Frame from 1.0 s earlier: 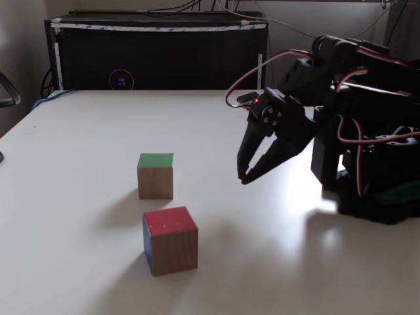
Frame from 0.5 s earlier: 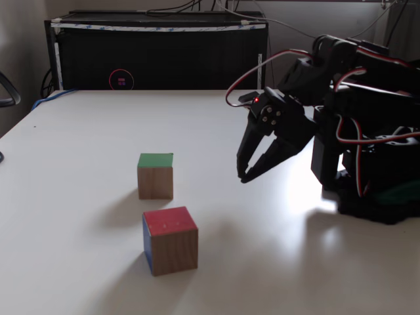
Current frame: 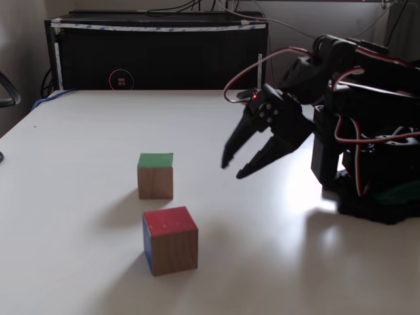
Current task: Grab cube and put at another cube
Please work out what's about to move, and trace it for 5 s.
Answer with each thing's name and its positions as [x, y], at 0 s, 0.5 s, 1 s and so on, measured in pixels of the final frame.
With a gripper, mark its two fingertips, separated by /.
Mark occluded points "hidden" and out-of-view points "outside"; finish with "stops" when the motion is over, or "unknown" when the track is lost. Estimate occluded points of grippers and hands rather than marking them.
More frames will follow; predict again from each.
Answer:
green-topped wooden cube: [156, 177] [156, 177] [156, 177] [156, 177] [156, 177] [156, 175] [161, 159] [167, 143] [185, 144] [186, 158] [174, 180]
gripper: [237, 179]/[227, 173] [228, 144]/[200, 128] [205, 148]/[160, 140] [181, 157]/[132, 152] [175, 171]/[129, 171] [174, 188]/[130, 190] [167, 188]/[136, 188] [171, 168]/[137, 166] [204, 159]/[164, 158] [207, 174]/[164, 178] [194, 198]/[151, 204]

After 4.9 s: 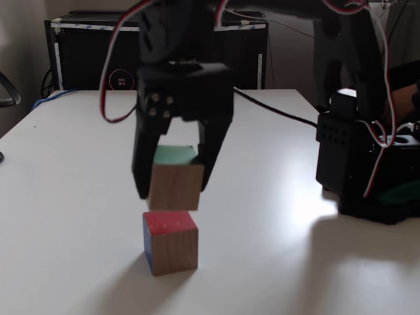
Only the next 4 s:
green-topped wooden cube: [175, 178] [171, 190] [167, 202] stops
gripper: [197, 193]/[153, 198] [192, 210]/[150, 218] [196, 214]/[131, 228] [195, 209]/[120, 223] [220, 102]/[147, 78] [226, 108]/[214, 93] [222, 149]/[221, 149] [237, 181]/[237, 181] [245, 186]/[245, 186]

